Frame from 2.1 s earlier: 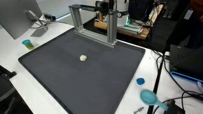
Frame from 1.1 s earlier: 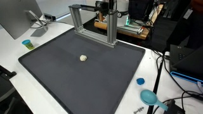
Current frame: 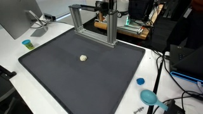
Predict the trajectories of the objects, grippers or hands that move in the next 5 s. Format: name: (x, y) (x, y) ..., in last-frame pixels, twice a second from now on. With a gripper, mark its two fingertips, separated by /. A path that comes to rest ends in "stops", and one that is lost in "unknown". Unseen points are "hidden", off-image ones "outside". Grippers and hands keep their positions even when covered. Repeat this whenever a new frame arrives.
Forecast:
wooden roller with black grip: (102, 18) (102, 18) (102, 18) (102, 18) (102, 18) (101, 17) (99, 15) (90, 8) (85, 10) (83, 11) (79, 19)
gripper: outside outside/(110, 1) outside outside/(106, 1) (96, 4)/(105, 6) (97, 6)/(103, 7) (97, 4)/(102, 5) outside outside outside (74, 2)/(80, 3)

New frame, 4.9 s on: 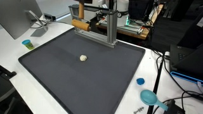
wooden roller with black grip: (81, 14) (74, 33) (73, 43) (75, 46) (76, 48) (77, 50) (79, 48) (80, 47) (81, 45) (85, 46) (85, 41)
gripper: outside (69, 20)/(74, 22) (69, 32)/(72, 35) (70, 33)/(73, 36) (74, 39)/(77, 41) (73, 40)/(76, 43) (72, 41)/(75, 44) (73, 40)/(77, 42) (78, 35)/(82, 37) (82, 37)/(86, 40) (82, 30)/(86, 32)

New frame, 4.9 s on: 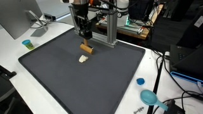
wooden roller with black grip: (86, 42) (81, 39) (81, 44) (81, 48) (79, 51) (80, 51) (81, 49) (82, 49) (83, 49) (82, 49) (79, 52)
gripper: (82, 33)/(87, 35) (78, 27)/(83, 29) (76, 34)/(81, 36) (77, 39)/(81, 41) (75, 41)/(79, 44) (75, 41)/(79, 44) (76, 39)/(80, 42) (77, 40)/(81, 43) (77, 41)/(81, 43) (76, 41)/(80, 43) (73, 42)/(76, 45)

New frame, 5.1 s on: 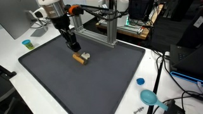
wooden roller with black grip: (77, 54) (70, 58) (75, 54) (81, 50) (86, 46) (85, 40) (84, 33) (86, 36) (87, 40) (86, 44) (82, 46)
gripper: (71, 44)/(75, 47) (65, 48)/(68, 51) (73, 39)/(77, 42) (77, 40)/(81, 42) (81, 38)/(86, 41) (82, 35)/(86, 37) (78, 23)/(84, 25) (81, 27)/(89, 28) (82, 32)/(90, 32) (83, 36)/(90, 34) (79, 40)/(86, 38)

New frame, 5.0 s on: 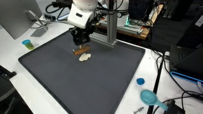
wooden roller with black grip: (82, 46) (81, 46) (85, 50) (86, 52) (84, 50) (83, 50) (82, 48) (84, 45) (83, 46) (84, 52) (84, 54)
gripper: (79, 40)/(86, 38) (79, 40)/(85, 37) (82, 45)/(88, 42) (85, 47)/(92, 45) (82, 45)/(88, 43) (81, 46)/(88, 44) (79, 46)/(85, 44) (81, 41)/(88, 40) (81, 42)/(88, 41) (82, 49)/(88, 46) (82, 52)/(88, 48)

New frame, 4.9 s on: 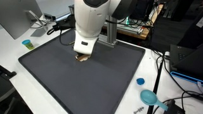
wooden roller with black grip: (84, 53) (86, 55) (88, 56) (88, 55) (85, 46) (84, 48) (88, 53) (92, 56) (95, 47) (103, 36) (113, 35)
gripper: (82, 51)/(88, 48) (84, 53)/(90, 49) (88, 55)/(94, 51) (87, 49)/(93, 46) (82, 40)/(89, 38) (82, 43)/(88, 41) (88, 49)/(93, 46) (92, 53)/(97, 50) (94, 38)/(102, 35) (100, 29)/(107, 27) (109, 21)/(117, 19)

